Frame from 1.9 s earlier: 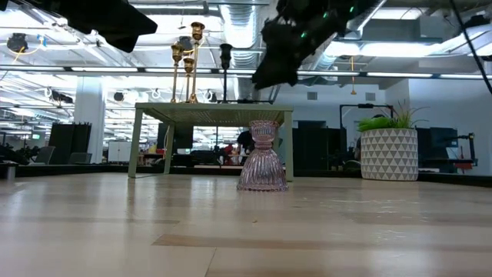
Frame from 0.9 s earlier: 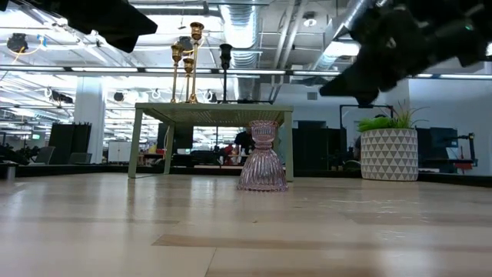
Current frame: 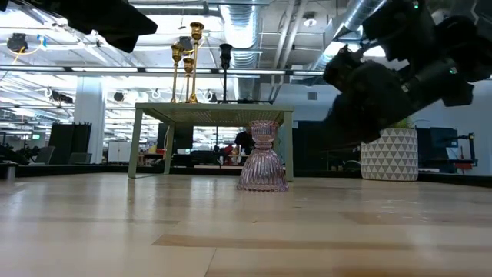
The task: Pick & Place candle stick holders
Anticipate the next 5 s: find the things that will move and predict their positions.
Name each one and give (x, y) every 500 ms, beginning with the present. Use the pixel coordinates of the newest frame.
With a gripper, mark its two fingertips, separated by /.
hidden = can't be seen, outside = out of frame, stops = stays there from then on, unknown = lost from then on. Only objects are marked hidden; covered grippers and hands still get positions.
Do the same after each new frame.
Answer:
pink ribbed glass candle holder: (263, 156) (263, 156) (263, 156) (262, 156) (250, 156) (246, 155) (246, 149) (251, 117) (264, 68) (262, 69) (257, 86)
robot's right gripper: (297, 150)/(297, 151) (279, 139)/(282, 146) (271, 135)/(276, 143) (269, 131)/(275, 142) (242, 159)/(252, 165) (234, 133)/(244, 143) (238, 138)/(242, 141) (246, 105)/(249, 110) (254, 45)/(257, 51) (260, 55)/(263, 59) (249, 78)/(253, 81)

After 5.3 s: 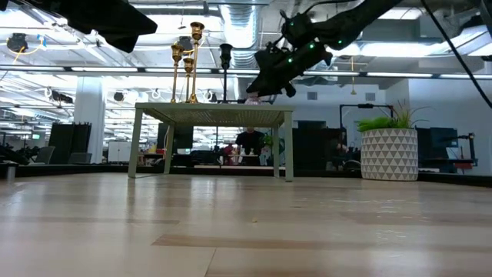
robot's left gripper: (152, 28)/(152, 27) (152, 28)/(152, 27) (152, 28)/(152, 27) (152, 29)/(151, 28) (151, 31)/(150, 31) (72, 51)/(72, 50) outside outside outside outside outside
robot's right gripper: (248, 91)/(252, 94) (252, 96)/(256, 99) (252, 98)/(263, 105) (275, 76)/(282, 84) (290, 57)/(290, 58) (292, 45)/(292, 45) (265, 42)/(265, 42) (251, 30)/(251, 30) (250, 26)/(250, 26) stops

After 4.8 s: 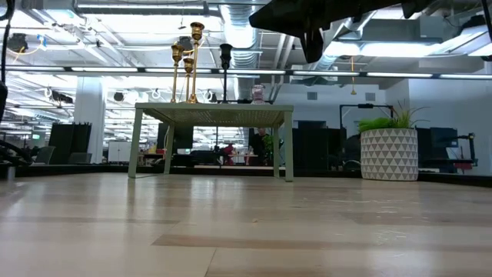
pink ribbed glass candle holder: hidden hidden hidden hidden hidden hidden hidden hidden (105, 58) (173, 59) (242, 67)
robot's left gripper: outside outside outside outside outside outside outside outside (72, 59)/(29, 36) (207, 48)/(203, 37) (239, 52)/(241, 45)
robot's right gripper: (250, 24)/(250, 24) (250, 24)/(250, 24) (250, 25)/(250, 25) (251, 21)/(251, 21) (251, 21)/(251, 21) (252, 18)/(252, 18) (252, 18)/(252, 18) (254, 10)/(254, 10) (260, 20)/(260, 20) (291, 26)/(291, 26) (352, 2)/(352, 2)

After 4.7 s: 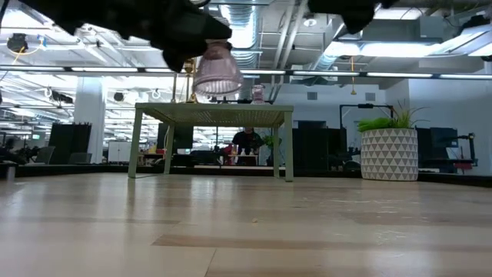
pink ribbed glass candle holder: (218, 60) (258, 72) (265, 73) (263, 82) (263, 85) (263, 85) (261, 88) stops
robot's left gripper: (227, 43)/(226, 34) (258, 57)/(263, 53) (268, 54)/(276, 53) (264, 71)/(272, 72) (260, 71)/(269, 72) (262, 72)/(273, 72) (258, 74)/(269, 75) (259, 72)/(271, 73) (258, 49)/(270, 48) outside outside
robot's right gripper: (308, 10)/(308, 10) (366, 22)/(366, 22) (389, 67)/(389, 67) (385, 71)/(385, 71) (385, 71)/(385, 71) (385, 70)/(385, 70) (385, 70)/(385, 70) (385, 70)/(385, 70) (385, 70)/(385, 70) (384, 66)/(384, 66) (384, 57)/(384, 57)

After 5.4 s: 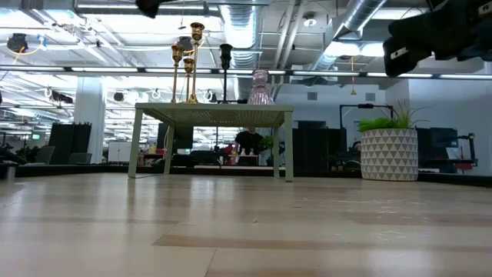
robot's left gripper: outside (153, 0)/(153, 0) (116, 7)/(116, 7) outside outside stops
robot's right gripper: (389, 28)/(389, 28) (379, 32)/(379, 32) (383, 35)/(383, 35) (383, 29)/(383, 29) (386, 29)/(386, 29) outside (405, 8)/(405, 8) (390, 35)/(390, 35) (383, 49)/(383, 49) (380, 53)/(380, 53) (376, 64)/(376, 64)

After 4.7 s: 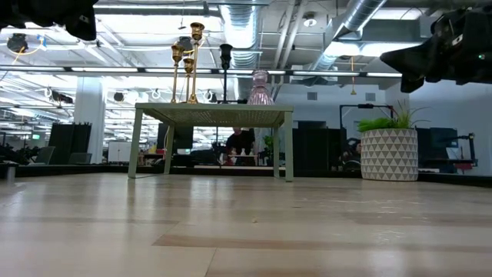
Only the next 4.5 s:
robot's left gripper: outside outside outside (104, 2)/(104, 2) (111, 9)/(111, 9) (116, 12)/(115, 12) (92, 32)/(92, 32) (93, 67)/(93, 67) (94, 80)/(93, 80) (92, 99)/(91, 99)
robot's right gripper: (379, 58)/(379, 58) (375, 69)/(375, 69) (376, 80)/(376, 80) stops

